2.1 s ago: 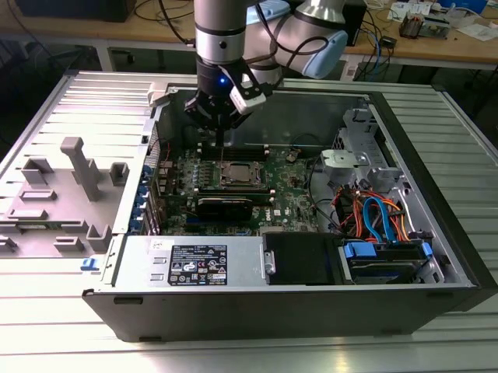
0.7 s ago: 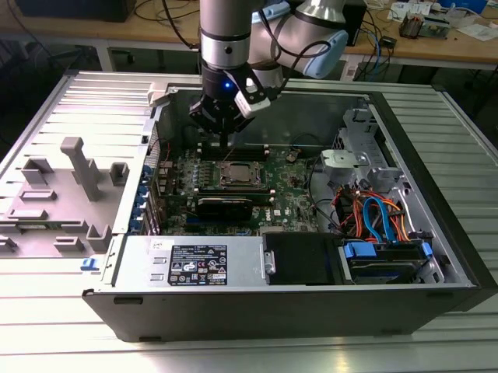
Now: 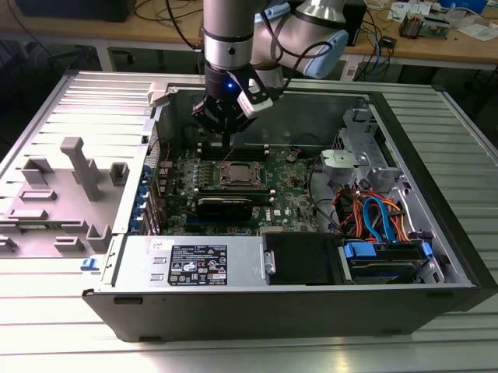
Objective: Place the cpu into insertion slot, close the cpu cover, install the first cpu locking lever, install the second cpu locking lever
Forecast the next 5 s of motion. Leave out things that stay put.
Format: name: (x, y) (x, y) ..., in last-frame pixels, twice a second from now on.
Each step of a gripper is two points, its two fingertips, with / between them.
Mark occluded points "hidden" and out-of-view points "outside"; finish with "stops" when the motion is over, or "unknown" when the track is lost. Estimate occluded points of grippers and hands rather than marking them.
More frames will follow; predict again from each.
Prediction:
gripper: (226, 146)/(226, 146) (232, 146)/(231, 146) (237, 147)/(237, 147) (239, 148)/(239, 148) (240, 149)/(239, 149) (240, 150)/(240, 150) stops

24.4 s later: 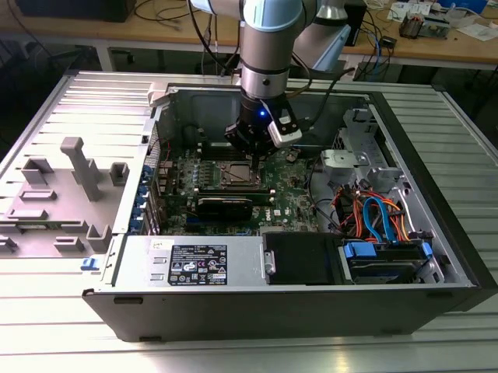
gripper: (254, 166)/(254, 166) (255, 167)/(254, 167) (255, 171)/(255, 171) (255, 173)/(255, 173) (255, 173)/(255, 173) (255, 176)/(255, 175) (256, 176)/(255, 176) (256, 178)/(255, 178) (256, 182)/(256, 182) stops

